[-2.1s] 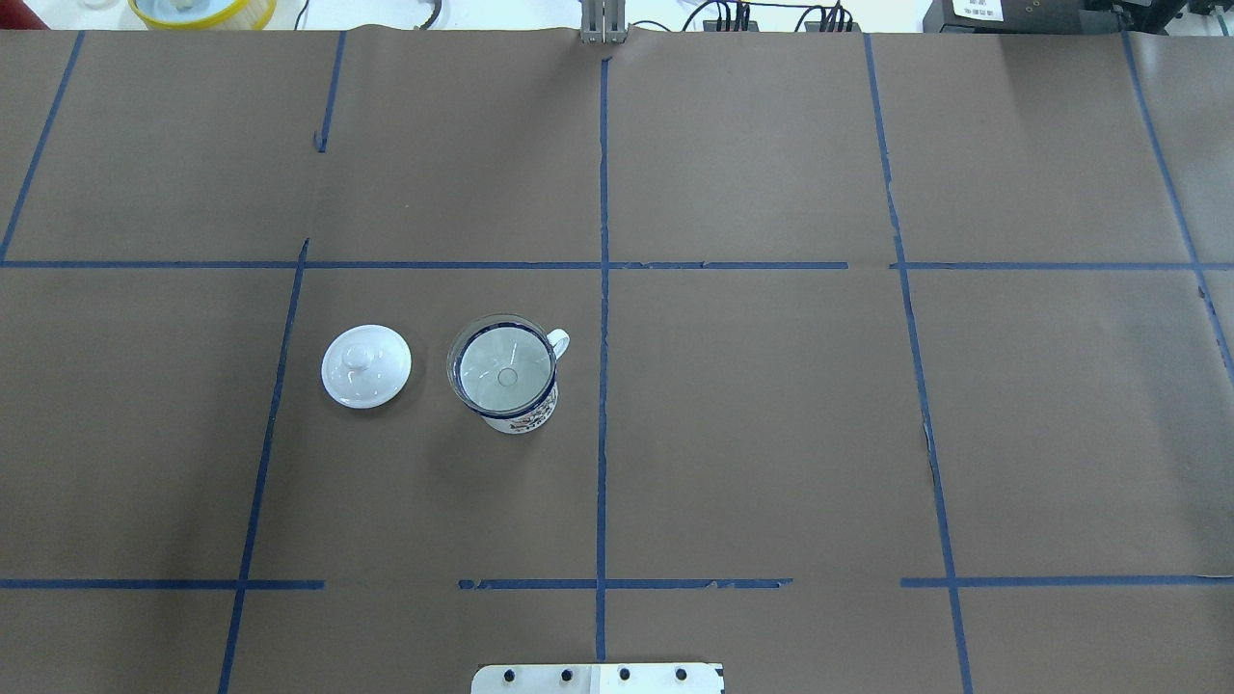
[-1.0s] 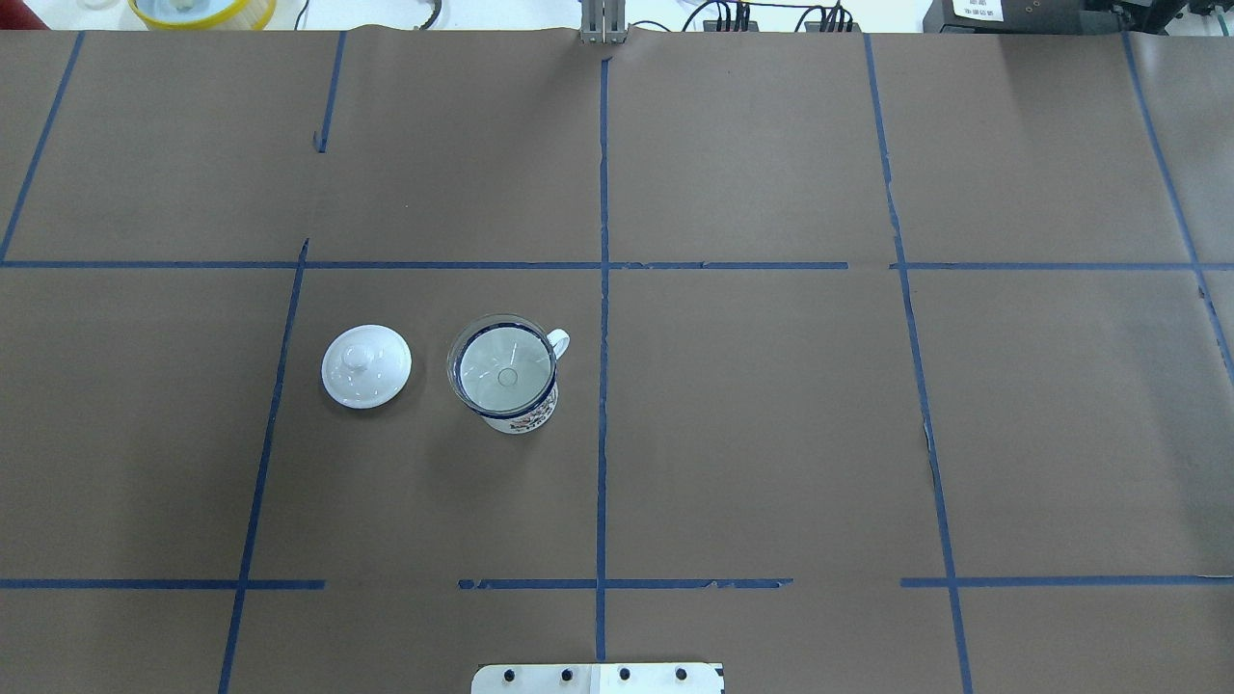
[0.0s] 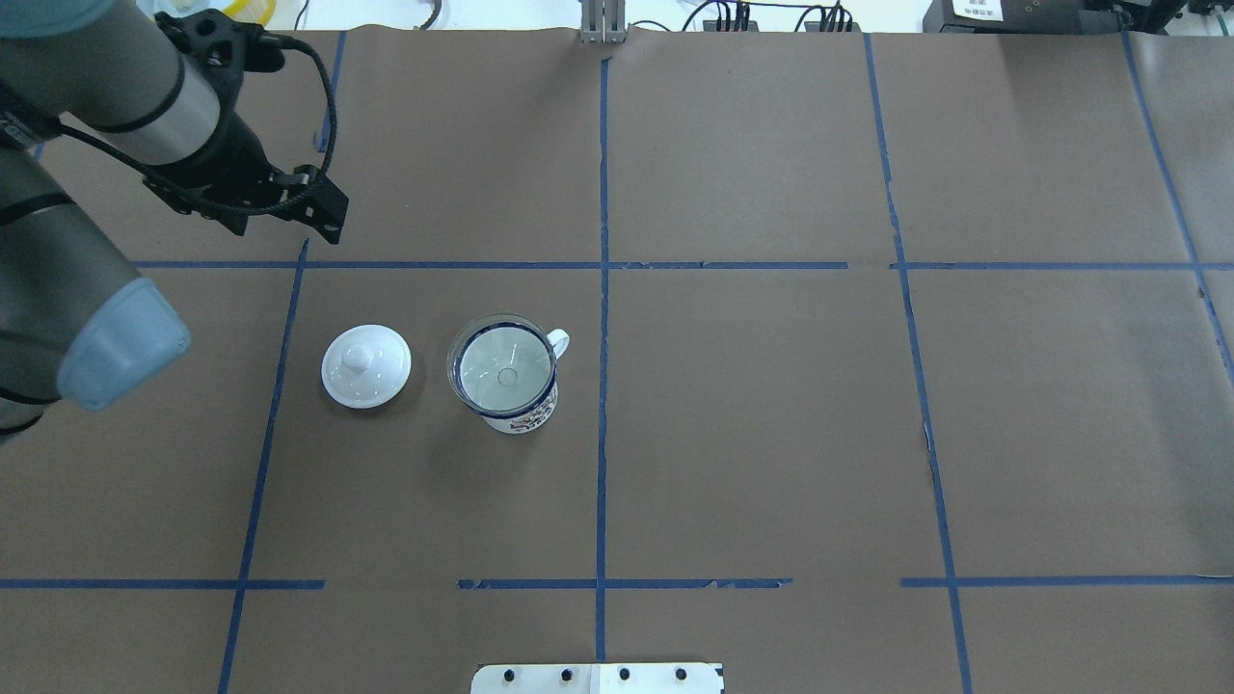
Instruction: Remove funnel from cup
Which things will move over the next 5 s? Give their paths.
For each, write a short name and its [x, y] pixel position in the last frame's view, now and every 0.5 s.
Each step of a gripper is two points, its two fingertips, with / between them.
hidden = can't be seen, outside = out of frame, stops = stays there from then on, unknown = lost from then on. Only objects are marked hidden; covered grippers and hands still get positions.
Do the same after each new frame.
clear funnel: [501, 366] [501, 366] [501, 366] [503, 367] [507, 370] [474, 316] [432, 210] [421, 117] [398, 71] [389, 103] [395, 149]
robot's left gripper: [245, 226]/[331, 235] [338, 299]/[419, 314] [412, 366]/[489, 375] [438, 375]/[481, 379] [457, 369]/[461, 369] [424, 319]/[428, 319] [376, 220]/[380, 220] [374, 116]/[378, 115] [351, 62]/[354, 62] [359, 118]/[362, 118] [362, 154]/[365, 154]

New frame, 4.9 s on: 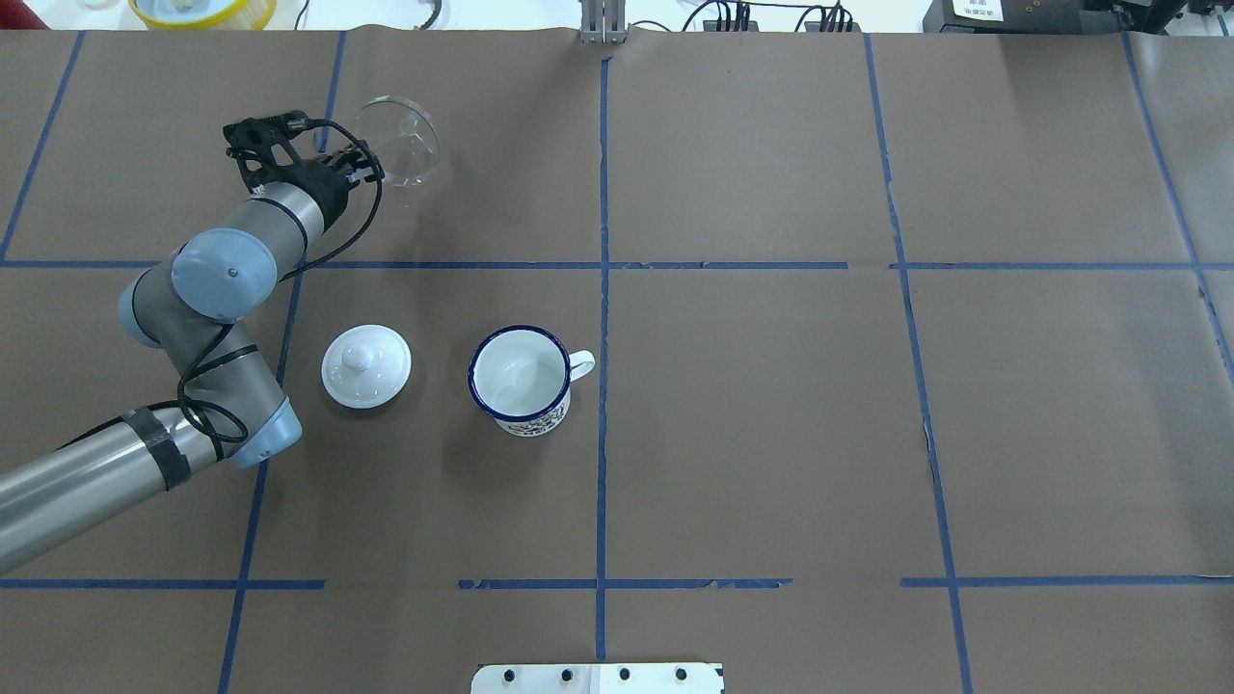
clear funnel: [395, 143] [394, 164] [397, 179] [398, 179] [399, 179] [391, 179] [383, 178] stops
robot's left gripper: [363, 146]/[366, 146] [362, 174]/[365, 174] [357, 181]/[370, 180] [328, 180]/[386, 179] [255, 212]/[323, 213] [275, 288]/[349, 290] [316, 320]/[390, 321] [331, 321]/[402, 321] [325, 325]/[396, 326] [319, 333]/[387, 333] [328, 345]/[389, 346]

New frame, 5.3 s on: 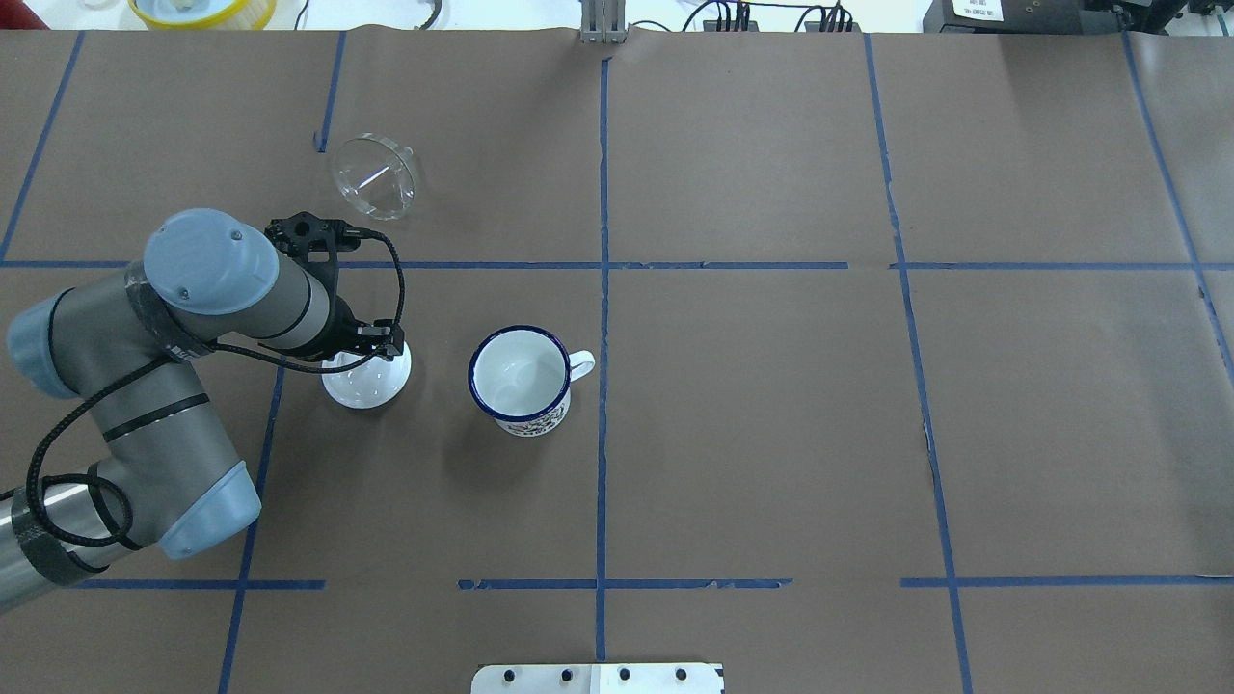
white lid with knob: [366, 366] [370, 366] [361, 364] [352, 362] [407, 358] [461, 353] [499, 349] [510, 357] [515, 368] stops
robot's left gripper: [334, 352]/[390, 353] [349, 361]/[385, 361] [352, 360]/[379, 361] [321, 354]/[351, 354] [340, 348]/[375, 347] [439, 355]/[474, 352] [484, 340]/[516, 337] [496, 357]/[527, 355] [495, 362]/[527, 360] stops

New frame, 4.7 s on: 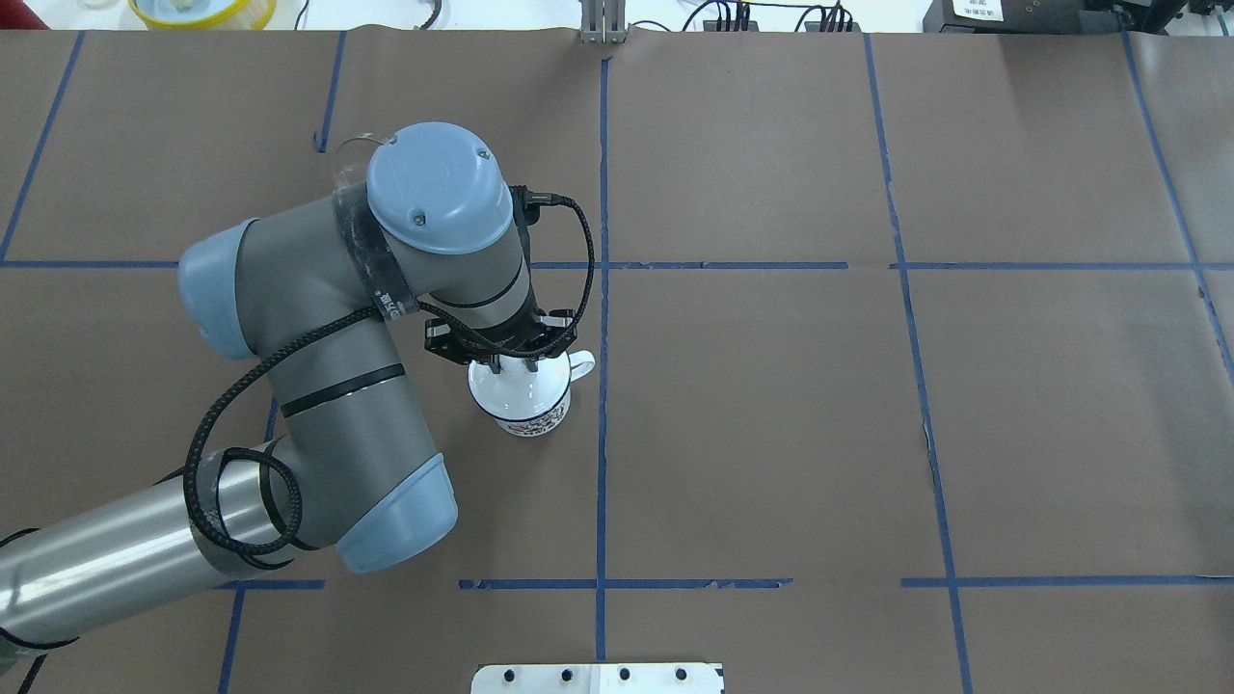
robot's left gripper: [500, 365]/[532, 363] [498, 367]/[532, 365] [469, 365]/[548, 361] [471, 367]/[555, 363] [492, 397]/[575, 395] [500, 414]/[582, 413] [499, 418]/[580, 418] [501, 420]/[582, 420] [502, 419]/[584, 420] [431, 358]/[518, 354] [288, 212]/[375, 223]

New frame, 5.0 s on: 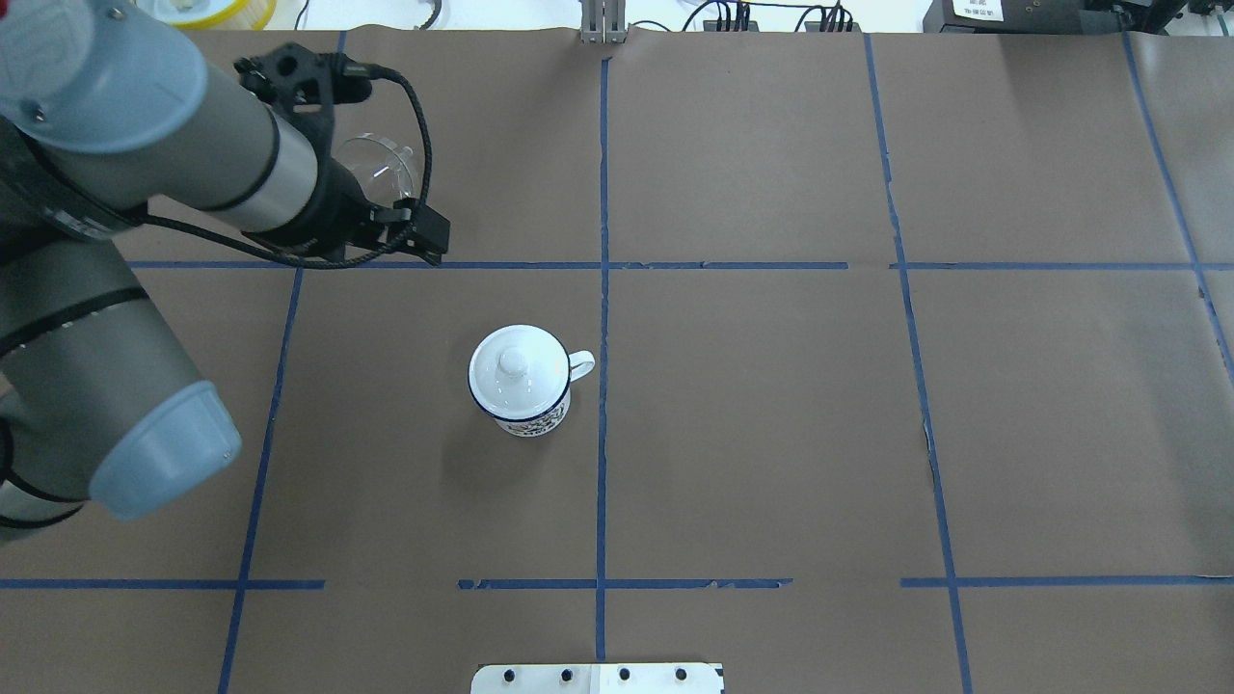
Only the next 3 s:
robot's left gripper: [288, 212]/[375, 223] [33, 98]/[112, 125] outside outside outside outside outside

